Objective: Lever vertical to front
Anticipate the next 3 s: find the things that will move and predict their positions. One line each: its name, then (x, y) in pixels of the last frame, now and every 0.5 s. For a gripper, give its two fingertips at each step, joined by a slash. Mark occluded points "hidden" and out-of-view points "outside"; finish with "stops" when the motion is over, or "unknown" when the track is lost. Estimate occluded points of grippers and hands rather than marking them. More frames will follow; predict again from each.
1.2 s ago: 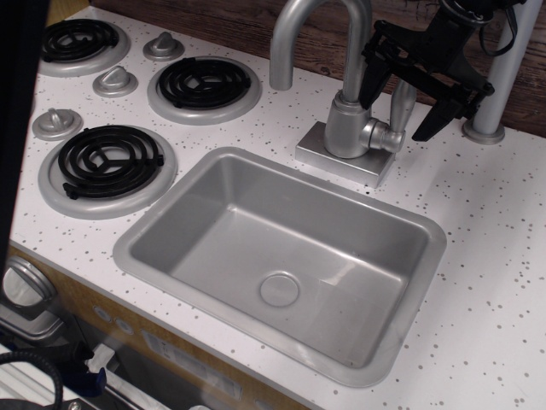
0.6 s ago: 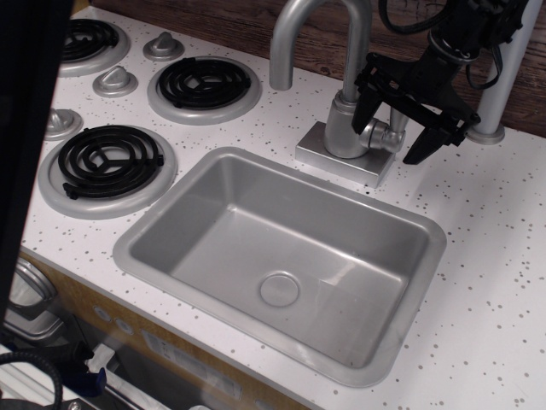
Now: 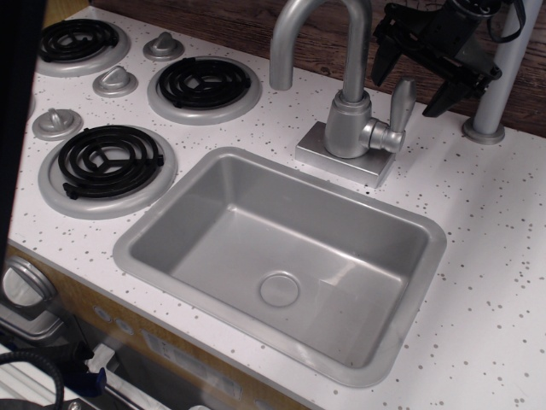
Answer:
silver faucet lever: (398, 115) (398, 117) (394, 125) (391, 133) (387, 143) (384, 152) (382, 158)
black robot gripper: (376, 85)/(427, 116) (383, 77)/(425, 101) (380, 97)/(415, 116) (378, 118)/(405, 131) (375, 132)/(398, 143) (372, 145)/(391, 153) (370, 153)/(387, 160)

